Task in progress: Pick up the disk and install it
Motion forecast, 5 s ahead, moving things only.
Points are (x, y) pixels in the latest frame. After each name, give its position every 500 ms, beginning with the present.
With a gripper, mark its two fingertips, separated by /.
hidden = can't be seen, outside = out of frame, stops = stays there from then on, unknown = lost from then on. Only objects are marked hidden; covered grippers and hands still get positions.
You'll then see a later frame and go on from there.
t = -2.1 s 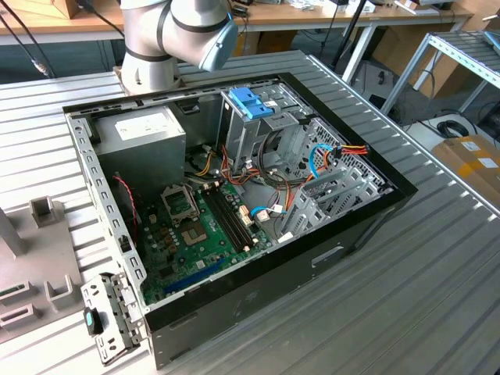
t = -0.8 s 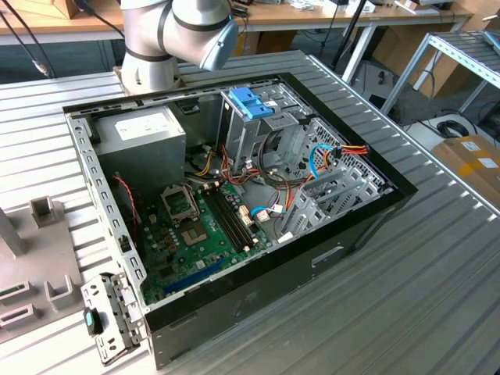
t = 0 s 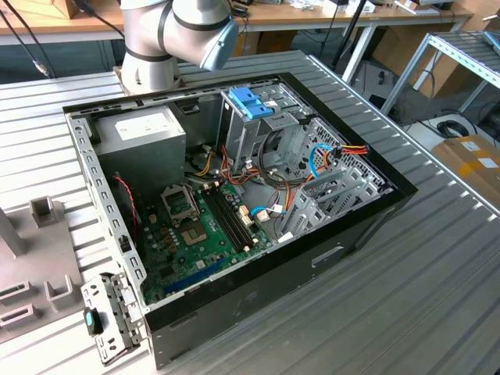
hard disk in blue caddy: hidden hidden hidden hidden hidden hidden (2, 153) (3, 140) (7, 118) (10, 104) (11, 100)

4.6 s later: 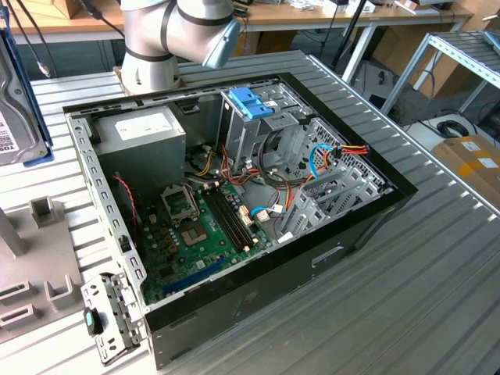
hard disk in blue caddy: (10, 102) (11, 99) (12, 97) (13, 95) (14, 93) (16, 91) (17, 91) (18, 90) stops

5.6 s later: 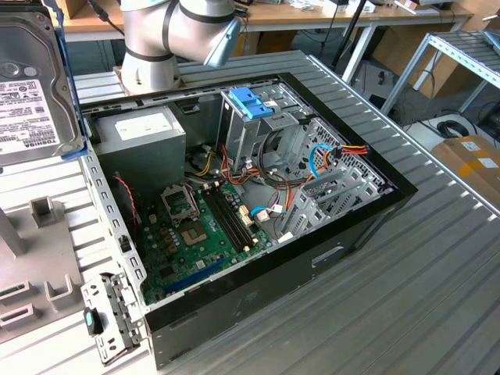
hard disk in blue caddy: (23, 88) (25, 88) (28, 87) (30, 87) (32, 87) (36, 87) (38, 86) (41, 86) (44, 85) (48, 85) (52, 84)
gripper: outside outside outside outside outside outside outside outside outside outside/(1, 85) (2, 64)/(6, 85)

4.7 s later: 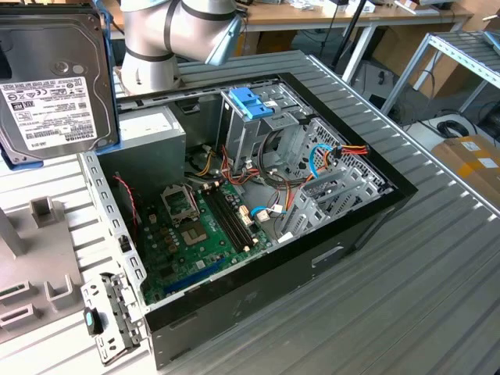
hard disk in blue caddy: (49, 84) (53, 84) (57, 84) (61, 83) (65, 83) (70, 83) (73, 83) (76, 82) (80, 82) (84, 82) (88, 82)
gripper: outside/(3, 85) (4, 64)/(8, 84) (11, 64)/(14, 84) (19, 64)/(23, 83) (25, 63)/(29, 83) (29, 63)/(34, 82) (34, 63)/(39, 82) (38, 63)/(43, 82) (42, 63)/(48, 82) (48, 62)/(53, 81) (52, 62)/(58, 81)

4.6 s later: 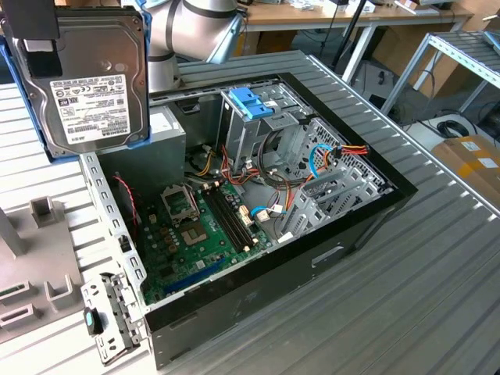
hard disk in blue caddy: (85, 82) (89, 82) (93, 81) (97, 81) (101, 81) (104, 81) (108, 81) (112, 80) (116, 80) (120, 80) (124, 80)
gripper: (49, 62)/(54, 81) (53, 62)/(59, 81) (57, 62)/(63, 80) (61, 62)/(67, 80) (65, 62)/(71, 80) (68, 62)/(75, 80) (73, 62)/(79, 79) (78, 62)/(84, 79) (82, 61)/(89, 79) (85, 61)/(92, 79) (92, 61)/(99, 78)

